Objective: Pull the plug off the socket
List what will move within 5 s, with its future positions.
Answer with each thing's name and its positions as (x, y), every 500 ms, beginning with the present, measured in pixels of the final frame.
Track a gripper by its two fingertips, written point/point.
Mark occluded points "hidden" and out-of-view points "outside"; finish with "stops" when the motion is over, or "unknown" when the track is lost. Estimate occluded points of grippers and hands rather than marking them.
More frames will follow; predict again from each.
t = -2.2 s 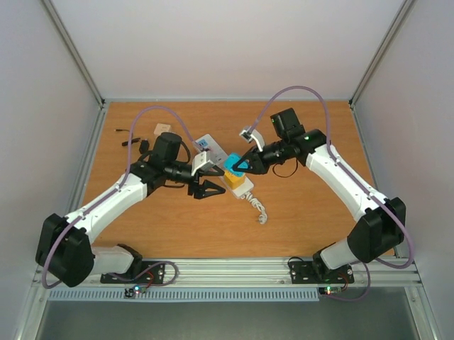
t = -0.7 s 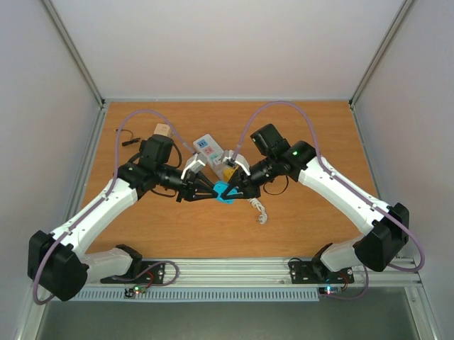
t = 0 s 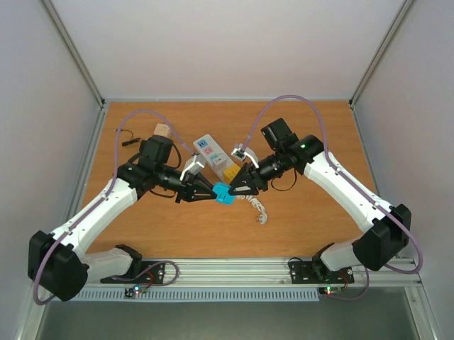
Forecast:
blue plug adapter: (224, 193) (224, 192) (224, 185) (224, 167) (220, 167) (216, 166) (214, 164) (212, 164) (211, 164) (210, 167) (209, 172)
robot's left gripper: (218, 192)/(217, 196) (218, 192)/(217, 195) (218, 186)/(217, 196) (209, 169)/(209, 179) (210, 160)/(210, 168) (212, 158)/(211, 166) (215, 167)/(212, 175) (214, 167)/(210, 176) (214, 160)/(213, 167) (212, 162)/(212, 169) (209, 167)/(209, 171)
robot's right gripper: (230, 193)/(228, 182) (231, 194)/(229, 186) (230, 190)/(229, 187) (232, 167)/(231, 163) (231, 169)/(229, 165) (225, 166)/(224, 163) (222, 163)/(221, 160) (220, 166)/(219, 162) (218, 166)/(218, 162) (215, 172)/(215, 168) (216, 177)/(215, 173)

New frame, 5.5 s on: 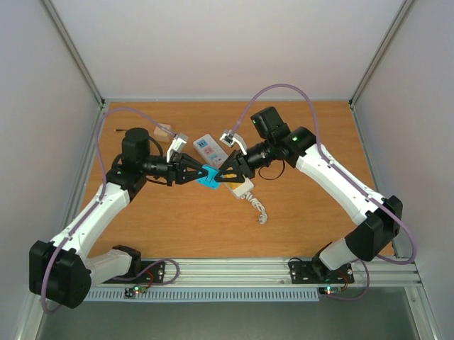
blue plug adapter: (209, 176) (200, 163) (187, 158) hidden hidden hidden hidden hidden hidden (162, 157) hidden
robot's left gripper: (208, 169)/(208, 171) (198, 156)/(200, 159) (177, 152)/(180, 155) (165, 152)/(168, 155) (162, 151)/(164, 154) (160, 150)/(163, 153) (160, 148)/(163, 152) (161, 148)/(165, 153) (163, 145)/(174, 159) (173, 138)/(188, 153) (207, 149)/(219, 167)
robot's right gripper: (216, 181)/(215, 169) (220, 183)/(221, 160) (221, 183)/(223, 160) (221, 182)/(223, 159) (221, 183)/(224, 160) (221, 183)/(224, 160) (221, 183)/(224, 160) (221, 183)/(224, 160) (221, 183)/(225, 160) (236, 181)/(247, 161) (239, 185)/(254, 168)

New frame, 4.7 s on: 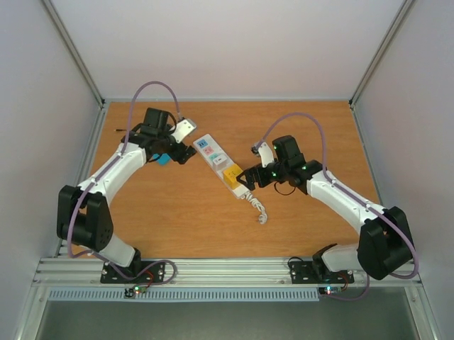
yellow cube adapter: (234, 177) (234, 177) (234, 177) (234, 177) (231, 177) (229, 176) (227, 176) (225, 176) (223, 175) (222, 173) (214, 168)
white power strip: (223, 166) (223, 166) (223, 166) (223, 166) (221, 166) (219, 166) (217, 166) (214, 167) (212, 167) stops
robot's left gripper: (182, 137)/(197, 153) (212, 154)/(224, 171) (221, 167)/(232, 184) (222, 170)/(232, 186) (225, 167)/(235, 181) (224, 169)/(232, 182) (223, 169)/(231, 182) (220, 170)/(228, 182) (218, 170)/(227, 182) (218, 167)/(226, 179) (210, 165)/(219, 177)
robot's right gripper: (238, 181)/(252, 163) (236, 186)/(251, 169) (233, 186)/(249, 170) (231, 191)/(249, 177) (229, 194)/(244, 180) (225, 194)/(240, 178) (224, 192)/(239, 177) (222, 193)/(236, 177) (220, 193)/(234, 177) (220, 193)/(234, 177) (216, 192)/(229, 175)

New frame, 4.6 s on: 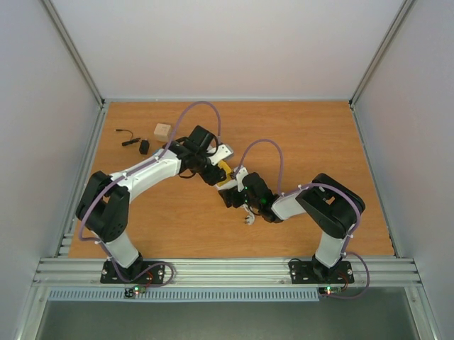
yellow cube adapter: (221, 173) (211, 167) (196, 158) (164, 136) (148, 116) (148, 119) (149, 121) (148, 121) (144, 121) (141, 122) (140, 122)
robot's left gripper: (216, 166)/(225, 178) (206, 161)/(215, 173) (189, 153)/(199, 163) (151, 132)/(162, 136) (137, 114)/(148, 114) (140, 118)/(149, 115) (143, 123)/(151, 119) (137, 124)/(148, 118) (131, 122)/(144, 117) (125, 117)/(141, 117) (140, 135)/(157, 140)

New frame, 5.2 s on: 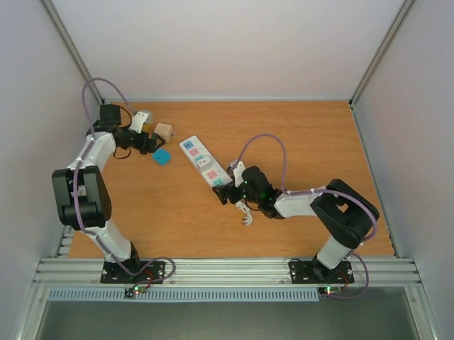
small white charger: (204, 164) (204, 164) (204, 164) (204, 164) (204, 171) (204, 185) stops
white power strip: (209, 168) (209, 168) (209, 168) (209, 169) (209, 177) (208, 192) (208, 197) stops
robot's left gripper: (149, 135)/(165, 142) (180, 145)/(193, 157) (198, 156)/(208, 169) (203, 162)/(207, 167) (202, 172)/(204, 178) (201, 187)/(201, 193) stops
robot's right gripper: (214, 190)/(229, 171) (221, 169)/(236, 152) (240, 159)/(253, 148) (241, 162)/(251, 152) (238, 174)/(245, 160) (219, 206)/(221, 185) (211, 213)/(211, 190) (209, 209)/(211, 189) (212, 219)/(211, 208) (206, 220)/(204, 210) (205, 219)/(204, 210)

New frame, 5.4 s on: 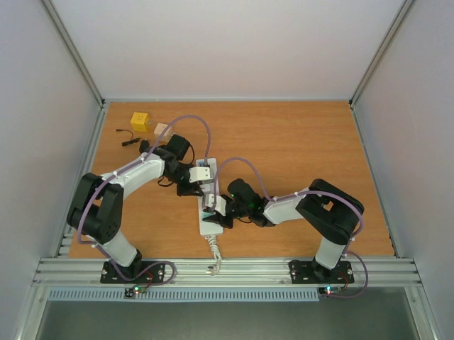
small white charger: (204, 188) (204, 188) (201, 188) (199, 185) (196, 178) (166, 162) (153, 168) (149, 172) (147, 174) stops
robot's left gripper: (203, 188)/(203, 194) (203, 188)/(203, 194) (200, 188)/(200, 195) (202, 183)/(202, 190) (194, 176)/(195, 182) (162, 161)/(166, 164) (149, 168)/(153, 168) (146, 173)/(150, 172) (138, 174)/(147, 172) (123, 169)/(143, 167) (112, 156)/(136, 158)
robot's right gripper: (204, 218)/(203, 210) (204, 217)/(203, 211) (206, 217)/(205, 210) (206, 216)/(205, 211) (206, 217)/(205, 209) (206, 217)/(205, 197) (200, 199)/(206, 172) (199, 190)/(209, 163) (194, 182)/(206, 157) (199, 181)/(215, 161) (197, 193)/(215, 176)

